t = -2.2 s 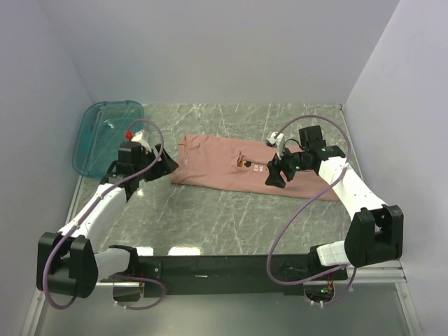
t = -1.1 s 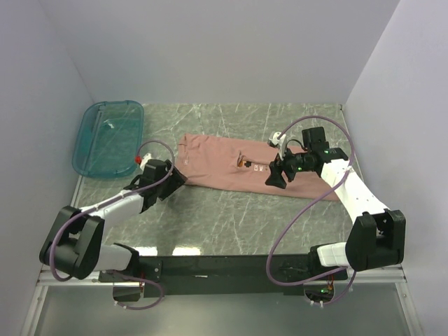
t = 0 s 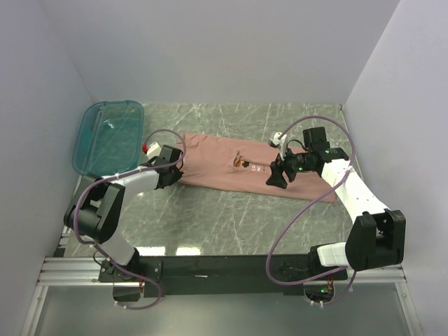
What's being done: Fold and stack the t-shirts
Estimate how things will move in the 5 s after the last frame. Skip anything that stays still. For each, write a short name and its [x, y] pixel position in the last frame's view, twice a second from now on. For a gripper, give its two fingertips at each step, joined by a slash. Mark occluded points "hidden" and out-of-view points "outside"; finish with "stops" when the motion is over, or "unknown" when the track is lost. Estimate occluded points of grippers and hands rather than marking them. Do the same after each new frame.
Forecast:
pink t-shirt: [253, 168] [251, 167] [250, 167] [250, 167] [250, 167] [250, 167] [252, 177] [254, 185] stops
robot's left gripper: [174, 177]/[176, 175] [165, 166]/[178, 159] [151, 148]/[172, 140] [138, 162]/[160, 159] [139, 162]/[161, 159] [139, 162]/[161, 159] [139, 162]/[161, 159] [139, 162]/[161, 159] [139, 162]/[161, 159] [141, 161]/[163, 159] [143, 162]/[165, 160]
robot's right gripper: [266, 183]/[272, 170] [267, 182]/[273, 170] [265, 176]/[272, 166] [275, 178]/[282, 168] [278, 198]/[284, 185] [280, 199]/[284, 192] [281, 202]/[281, 202] [274, 233]/[274, 226] [263, 176]/[269, 166] [241, 142]/[249, 139] [238, 147]/[246, 146]

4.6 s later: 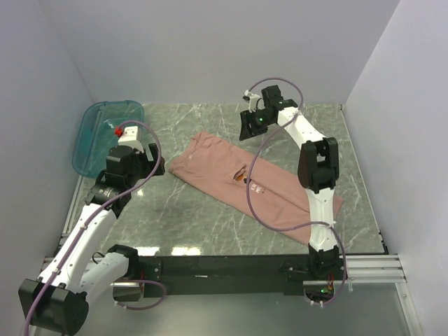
pink t-shirt: [255, 186] [255, 186] [262, 181] [270, 175] [277, 171] [277, 171] [277, 171] [270, 169] [253, 165] [237, 161] [237, 161]
robot's left gripper: [141, 161]/[163, 159] [143, 162]/[165, 160] [143, 162]/[166, 160] [145, 162]/[167, 161] [152, 163]/[173, 162] [197, 157]/[210, 151] [213, 143]/[221, 137] [215, 136]/[215, 136] [184, 132]/[184, 132] [171, 135]/[179, 128] [127, 122]/[150, 115]
robot's right gripper: [240, 140]/[247, 138] [238, 149]/[246, 148] [238, 151]/[241, 151] [245, 144]/[245, 144] [280, 126]/[287, 128] [281, 137]/[291, 134] [279, 156]/[287, 153] [280, 156]/[288, 152] [280, 156]/[287, 152] [263, 173]/[269, 165] [239, 209]/[244, 196]

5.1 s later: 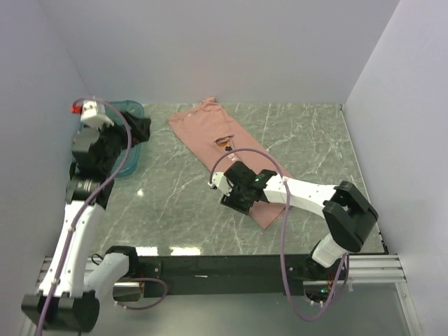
pink t-shirt: [237, 161] [237, 161] [230, 171] [230, 171] [230, 171] [230, 171] [229, 170] [227, 170] [226, 169] [224, 169] [221, 164]
robot's left gripper: [127, 126]/[149, 119] [127, 164]/[150, 159] [134, 164]/[156, 161] [154, 164]/[173, 168] [219, 204]/[229, 223] [252, 225]/[258, 242] [249, 229]/[255, 243] [249, 235]/[249, 235] [242, 239]/[242, 239] [239, 239]/[239, 239] [230, 212]/[230, 212]
robot's right gripper: [240, 209]/[245, 197] [244, 211]/[246, 206] [228, 222]/[228, 222] [244, 202]/[245, 191] [296, 198]/[300, 182] [294, 211]/[294, 196] [295, 214]/[295, 198] [293, 214]/[292, 198] [281, 230]/[275, 216] [276, 221]/[276, 221] [263, 195]/[263, 195]

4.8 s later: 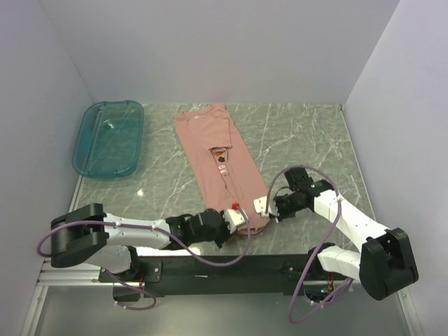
pink t-shirt: [222, 167] [220, 158] [218, 151] stops
robot's left gripper: [237, 231]/[237, 231] [219, 177]/[219, 177] [206, 159]/[206, 159] [207, 151]/[207, 151] [204, 149]/[204, 149] [178, 129]/[197, 134] [197, 168]/[209, 186] [195, 178]/[208, 200] [202, 182]/[210, 201] [205, 181]/[210, 194] [208, 191]/[208, 191]
robot's right gripper: [271, 215]/[271, 215] [248, 161]/[248, 161] [242, 152]/[242, 152] [241, 146]/[241, 146] [239, 140]/[239, 140] [241, 132]/[250, 125] [264, 172]/[270, 153] [270, 175]/[280, 157] [271, 172]/[282, 155] [271, 174]/[281, 158] [265, 182]/[272, 163]

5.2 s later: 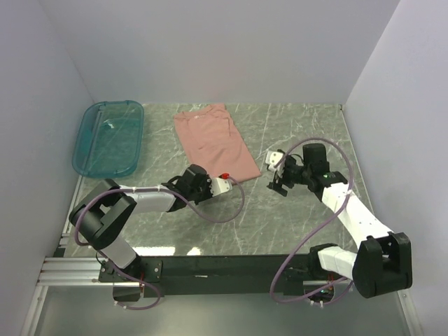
pink t-shirt: [216, 148] [213, 162] [211, 168] [216, 175] [226, 187] [227, 182] [227, 171] [227, 168] stops
robot's left gripper: [208, 191]/[208, 191] [212, 215]/[212, 215] [210, 221]/[210, 221] [209, 221]/[209, 221] [217, 240]/[217, 240] [201, 185]/[201, 185] [195, 153]/[195, 153] [197, 148]/[197, 148] [185, 126]/[200, 138] [169, 121]/[189, 126] [174, 164]/[192, 169]
robot's right gripper: [267, 186]/[272, 166] [265, 200]/[261, 179] [257, 204]/[251, 188] [252, 196]/[252, 196] [267, 219]/[267, 219] [250, 181]/[250, 181] [235, 147]/[235, 147] [241, 144]/[241, 144] [244, 137]/[254, 130] [243, 144]/[251, 138] [241, 143]/[242, 143]

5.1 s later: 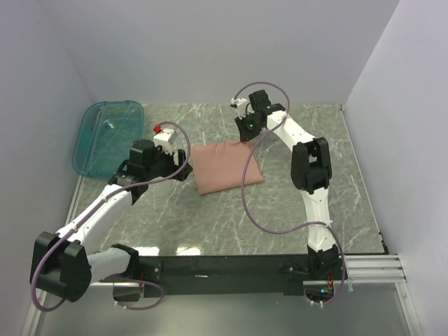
pink t-shirt: [226, 167] [226, 167] [226, 167] [226, 167] [226, 167] [226, 167] [226, 167] [227, 167] [257, 165] [287, 164] [319, 164]
robot's left gripper: [175, 163]/[192, 168] [175, 163]/[192, 169] [173, 162]/[191, 168] [172, 163]/[190, 169] [172, 164]/[190, 169] [163, 159]/[184, 164] [148, 160]/[173, 164] [149, 162]/[173, 165] [150, 162]/[174, 166] stops
robot's right gripper: [241, 142]/[242, 141] [245, 138]/[247, 136] [247, 136]/[248, 135] [239, 146]/[239, 146] [241, 144]/[247, 133] [257, 138]/[271, 128] [251, 155]/[266, 152] [246, 160]/[258, 159] [254, 163]/[254, 163] [312, 165]/[312, 165] [346, 165]/[346, 165]

